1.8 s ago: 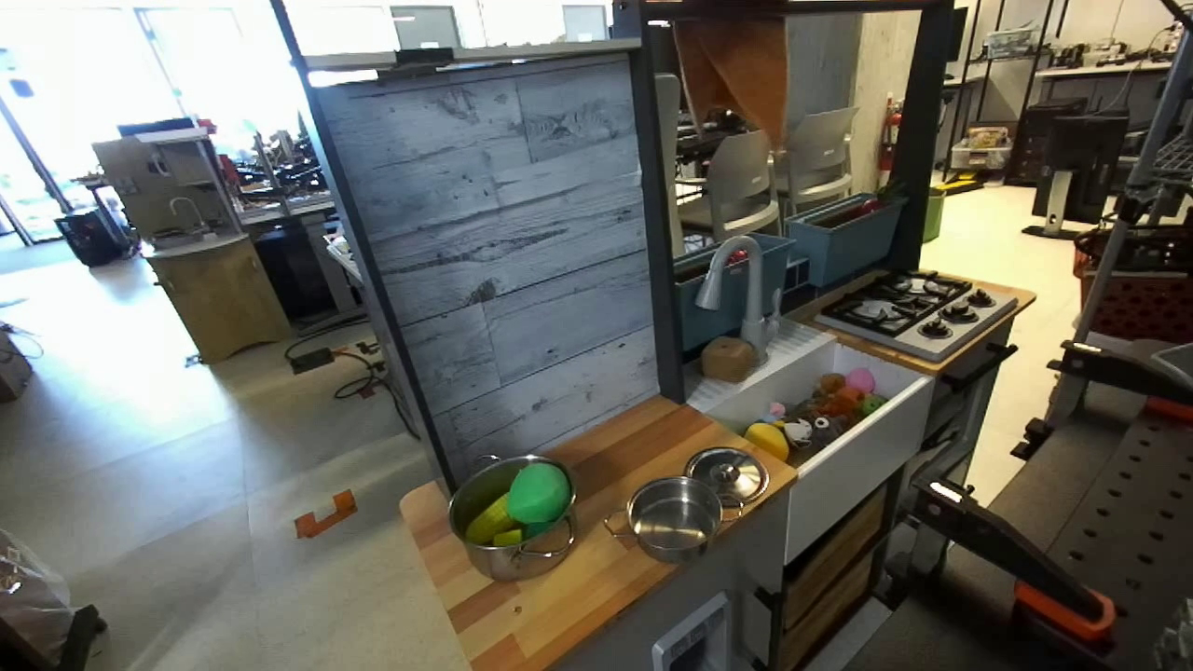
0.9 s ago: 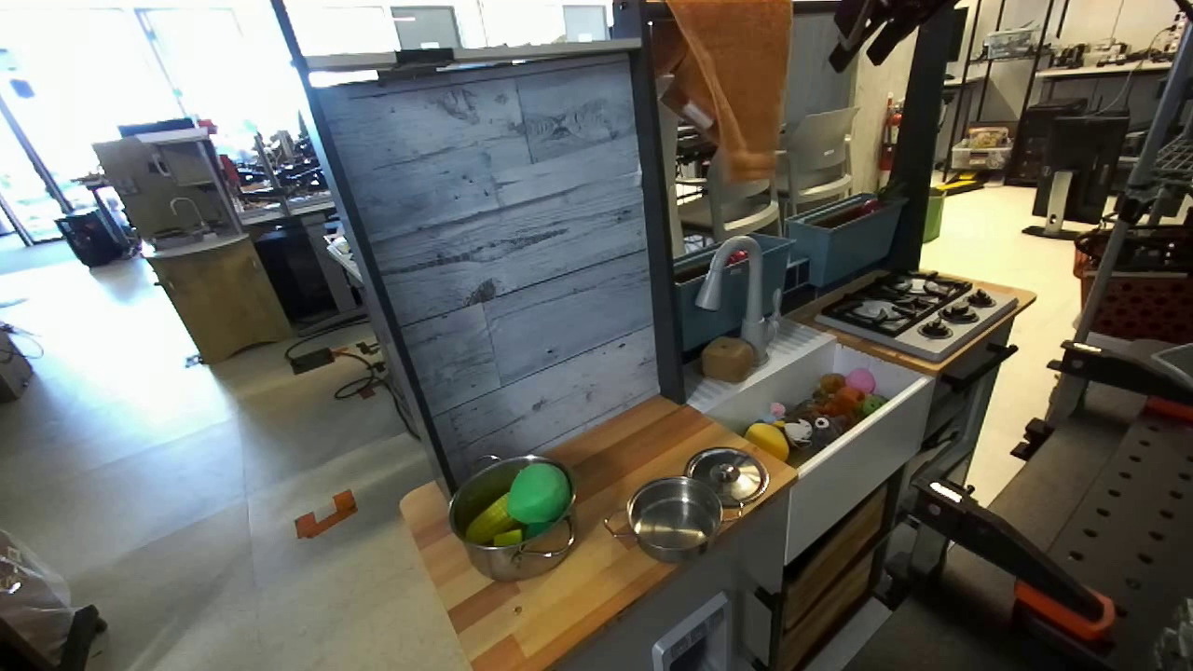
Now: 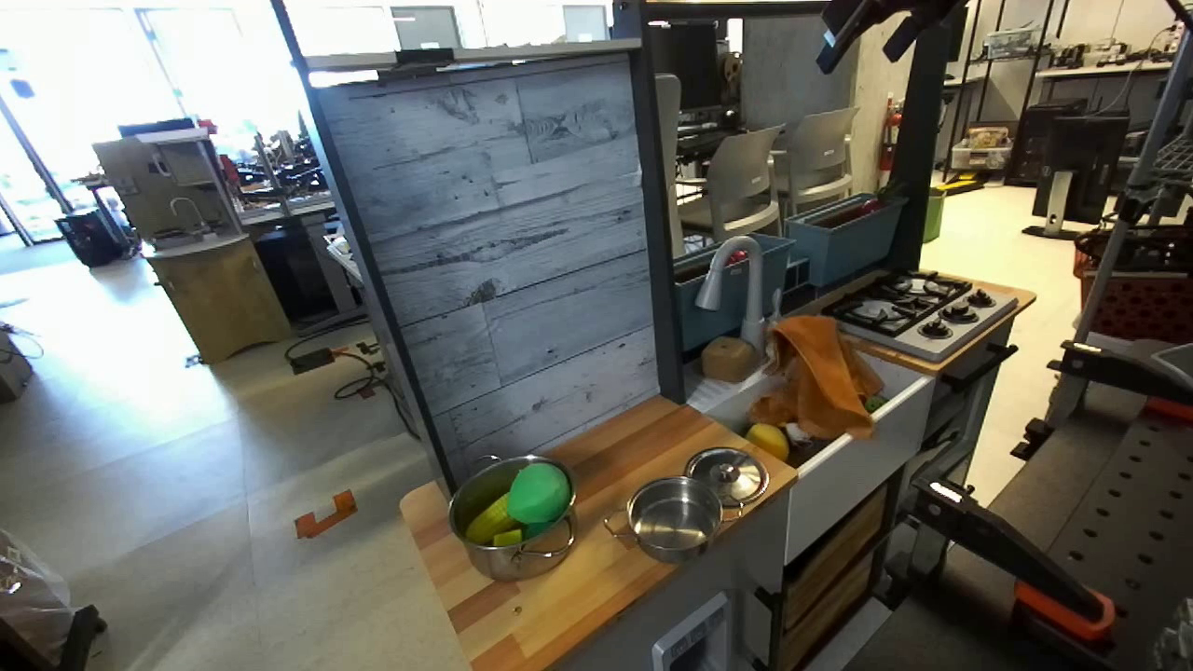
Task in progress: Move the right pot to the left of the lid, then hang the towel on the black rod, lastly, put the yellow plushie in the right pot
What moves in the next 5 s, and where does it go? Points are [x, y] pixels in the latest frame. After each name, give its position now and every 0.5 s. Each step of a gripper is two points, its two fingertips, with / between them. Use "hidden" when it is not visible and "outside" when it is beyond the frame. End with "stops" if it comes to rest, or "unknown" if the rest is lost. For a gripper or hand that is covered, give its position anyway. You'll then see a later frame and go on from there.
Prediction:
orange towel: [818, 376] [819, 378] [820, 378] [820, 378] [820, 378] [821, 379] [822, 380] [832, 363] [841, 290] [823, 200] [817, 140]
gripper: [885, 55]/[824, 67] [886, 92]/[827, 108] [894, 204]/[835, 224] [835, 259]/[782, 280] [826, 329]/[781, 351] [856, 364]/[826, 381] [838, 368]/[832, 372] [826, 336]/[823, 338] [845, 250]/[842, 251] [832, 153]/[829, 154] [834, 89]/[829, 89]

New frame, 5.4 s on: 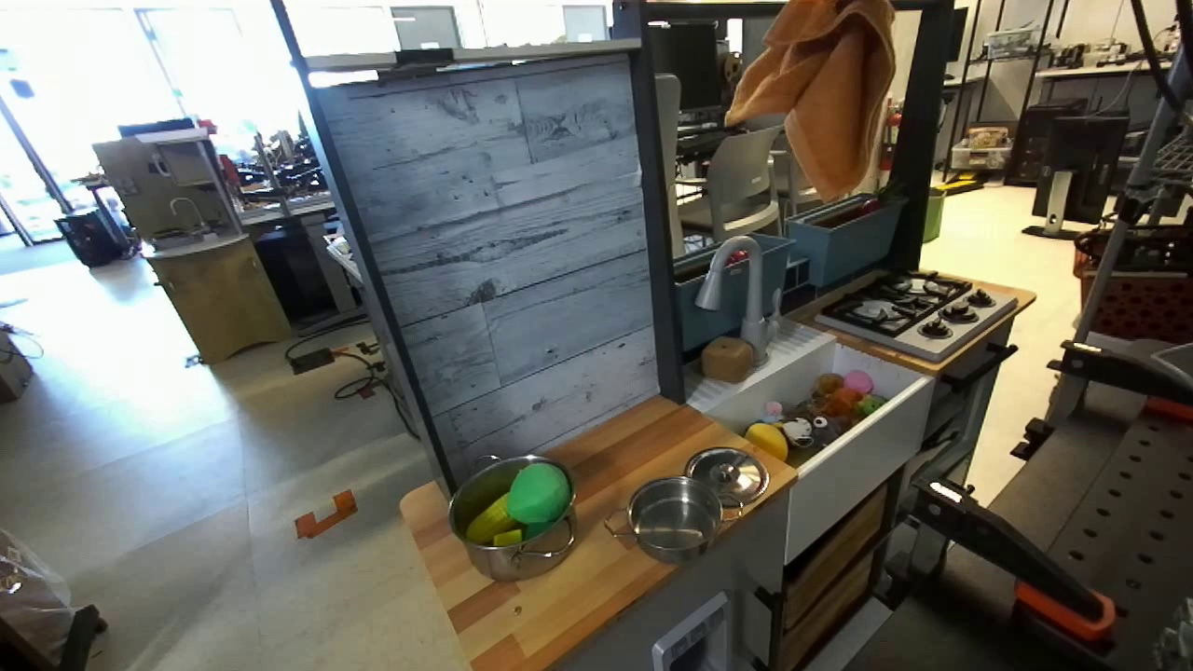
orange towel: [822, 84] [826, 12] [798, 3] [765, 9] [737, 23] [733, 31] [732, 34] [733, 39] [732, 52] [736, 75] [742, 72]
gripper: [845, 16]/[840, 16] outside outside outside outside [721, 3]/[717, 1] outside outside [782, 25]/[739, 16] [791, 51]/[746, 44] outside

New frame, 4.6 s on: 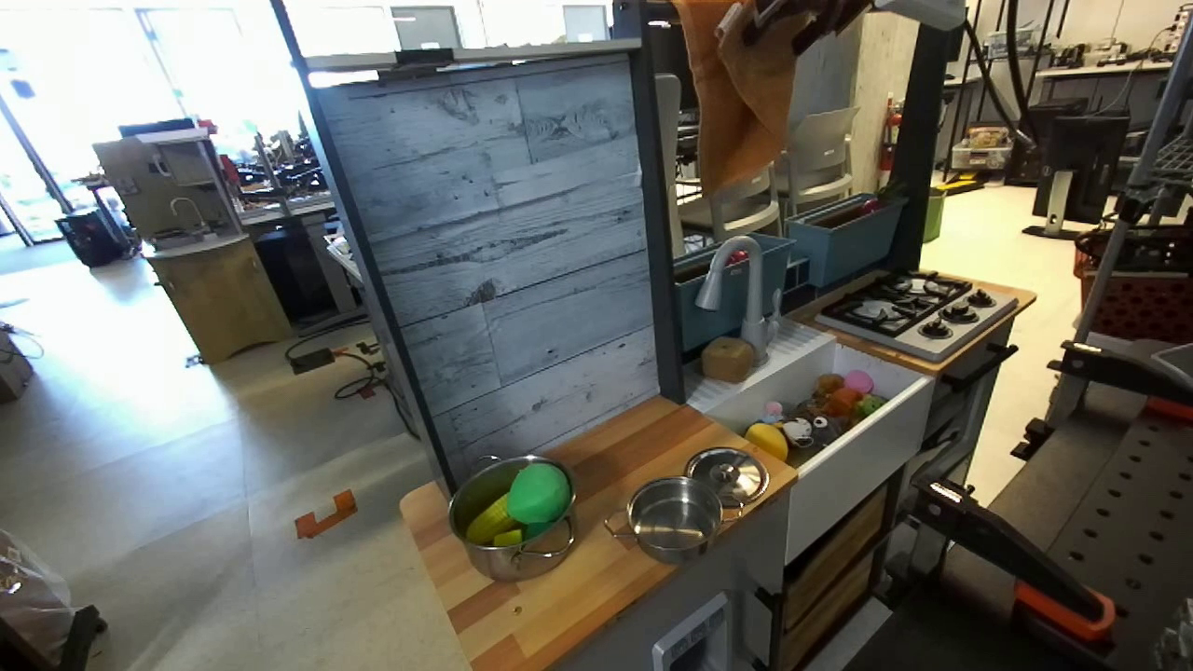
gripper: [791, 50]/[746, 43] outside outside outside outside [867, 111]/[828, 119] [879, 228]/[849, 254] [860, 339]/[837, 375] [809, 421]/[795, 461] [773, 433]/[764, 475] [765, 431]/[759, 459]

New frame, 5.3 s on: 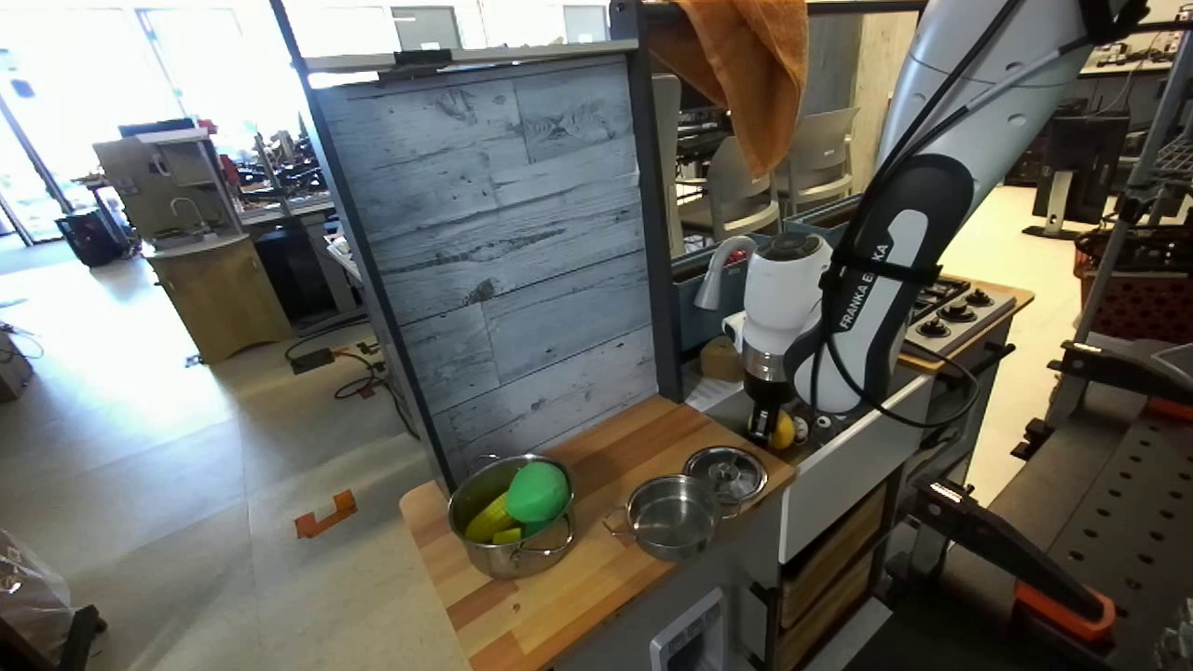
yellow plushie: [772, 431] [780, 424] [791, 385] [766, 373] [717, 388] [667, 403] [673, 449] [671, 475] [666, 499] [672, 515] [671, 516]
gripper: [765, 434]/[762, 450] [770, 444]/[769, 444] [784, 410]/[784, 410] [759, 361]/[759, 361] [678, 383]/[678, 383] [638, 426]/[638, 426] [655, 478]/[655, 478] [663, 501]/[662, 508] [673, 488]/[670, 534] [678, 470]/[673, 535] [715, 459]/[710, 522]

